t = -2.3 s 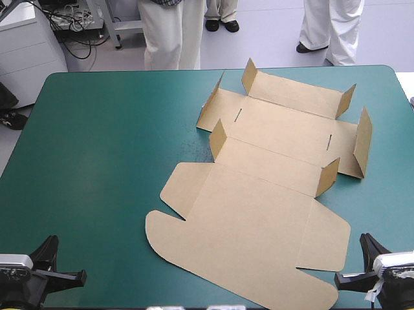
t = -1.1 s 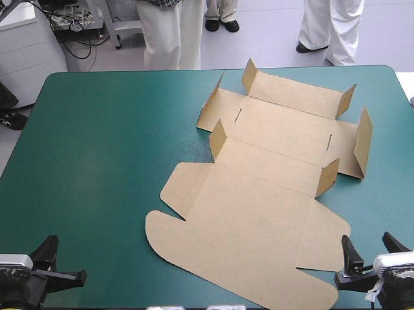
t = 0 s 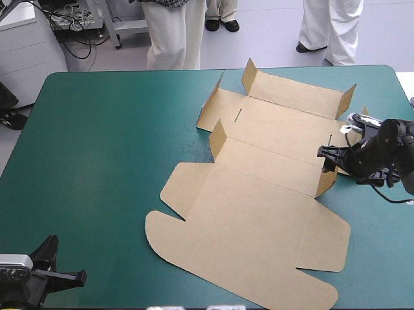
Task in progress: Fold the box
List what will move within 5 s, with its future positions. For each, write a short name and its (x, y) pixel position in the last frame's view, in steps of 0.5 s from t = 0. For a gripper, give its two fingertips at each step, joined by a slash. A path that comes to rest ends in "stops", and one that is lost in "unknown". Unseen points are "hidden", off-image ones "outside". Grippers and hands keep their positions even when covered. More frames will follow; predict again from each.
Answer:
brown cardboard box: (262, 186) (262, 186) (265, 187) (252, 190) (235, 194) (225, 198) (219, 203) stops
left gripper: (52, 236)/(56, 236) (52, 236)/(56, 236) (52, 236)/(56, 236) (52, 236)/(56, 236) (52, 236)/(56, 236) (52, 236)/(56, 236) (52, 236)/(56, 236) (52, 236)/(56, 236) (52, 236)/(56, 236) (41, 235)/(63, 235) (33, 207)/(65, 208)
right gripper: (325, 170)/(360, 182) (322, 176)/(346, 185) (326, 176)/(334, 179) (300, 162)/(303, 162) (265, 144)/(268, 142) (240, 141)/(242, 138) (220, 146)/(221, 142) (217, 151)/(219, 136) (224, 141)/(231, 123) (254, 130)/(274, 120) (286, 151)/(316, 144)

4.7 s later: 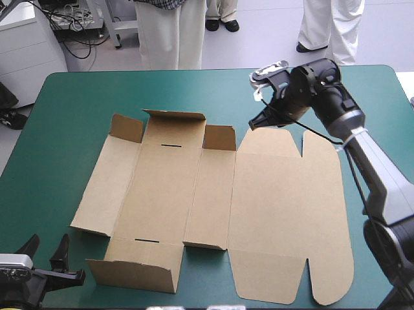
left gripper: (36, 235)/(66, 234) (31, 186)/(64, 189) (38, 153)/(71, 158) (52, 166)/(78, 168) (73, 182)/(93, 182) (93, 188)/(106, 188) (112, 195)/(120, 194) (118, 194)/(121, 193) (114, 175)/(118, 175) (117, 154)/(120, 155) (152, 122)/(155, 126)
right gripper: (267, 125)/(293, 118) (301, 169)/(332, 164) (323, 206)/(360, 202) (326, 217)/(364, 213) (327, 216)/(365, 213) (326, 215)/(365, 212) (326, 214)/(365, 211) (326, 214)/(365, 211) (326, 216)/(365, 213) stops

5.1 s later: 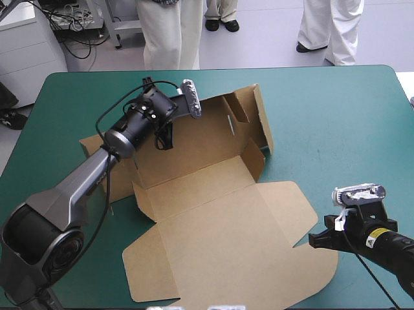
brown cardboard box: (212, 204) (229, 213) (227, 213) (225, 213) (222, 212) stops
left gripper: (160, 115)/(162, 119) (191, 111)/(191, 116) (195, 123)/(195, 128) (195, 127)/(195, 131) stops
right gripper: (327, 218)/(365, 214) (327, 218)/(365, 214) (327, 218)/(365, 214) (326, 211)/(364, 208) (326, 201)/(364, 199) (318, 148)/(353, 145) (325, 83)/(354, 83) (304, 95)/(331, 97) (301, 106)/(328, 109) (299, 117)/(325, 121) (299, 132)/(318, 135)

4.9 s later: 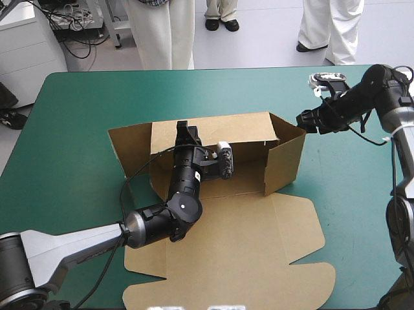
right gripper: (299, 128)/(322, 132) (297, 146)/(301, 147) (294, 158)/(297, 160) (290, 157)/(292, 159) (299, 114)/(302, 116) (310, 70)/(313, 72) (301, 72)/(304, 74) (286, 95)/(290, 96) (285, 121)/(289, 123) (292, 134)/(295, 136) (290, 149)/(293, 151)

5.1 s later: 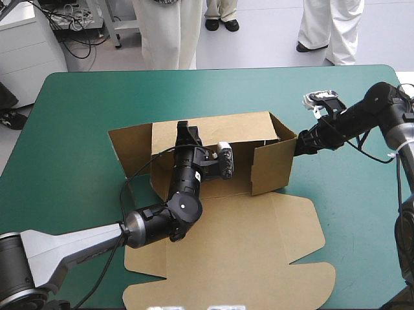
brown cardboard box: (221, 212) (221, 212) (221, 212) (221, 212) (220, 212) (221, 211) (222, 211) (224, 203) (225, 188) (225, 181) (225, 186)
left gripper: (193, 127)/(193, 132) (193, 127)/(193, 132) (193, 127)/(193, 132) (193, 127)/(193, 132) (191, 127)/(191, 132) (188, 125)/(189, 135) (186, 124)/(187, 139) (188, 127)/(189, 150) (199, 137)/(199, 162) (177, 133)/(181, 155) (103, 109)/(121, 121)
right gripper: (289, 153)/(292, 155) (282, 162)/(285, 164) (273, 164)/(275, 167) (259, 164)/(262, 167) (252, 161)/(254, 164) (251, 159)/(261, 157) (251, 156)/(269, 150) (255, 146)/(264, 142) (257, 131)/(261, 129) (257, 124)/(261, 122) (257, 128)/(261, 126)

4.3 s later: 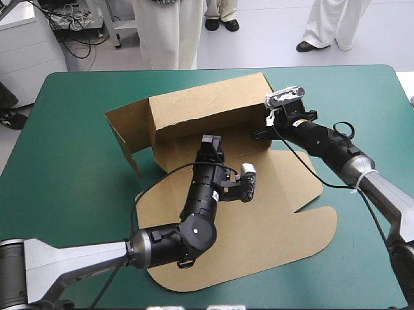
brown cardboard box: (224, 180) (225, 184) (225, 189) (228, 189) (234, 185) (238, 205) (240, 219) (241, 213) (240, 209) (237, 207) (237, 207)
left gripper: (206, 142)/(204, 167) (131, 118)/(144, 134) (56, 94)/(84, 100) (31, 100)/(60, 101) (39, 128)/(61, 126) (43, 138)/(62, 136) (43, 138)/(63, 136) (43, 138)/(63, 136) (43, 138)/(63, 135) (43, 137)/(62, 134) (45, 140)/(64, 137)
right gripper: (257, 123)/(261, 121) (257, 126)/(261, 124) (256, 130)/(260, 128) (263, 127)/(267, 126) (275, 121)/(279, 120) (287, 137)/(291, 137) (289, 151)/(292, 150) (283, 146)/(287, 146) (278, 143)/(292, 141) (272, 141)/(303, 139) (276, 126)/(311, 124)

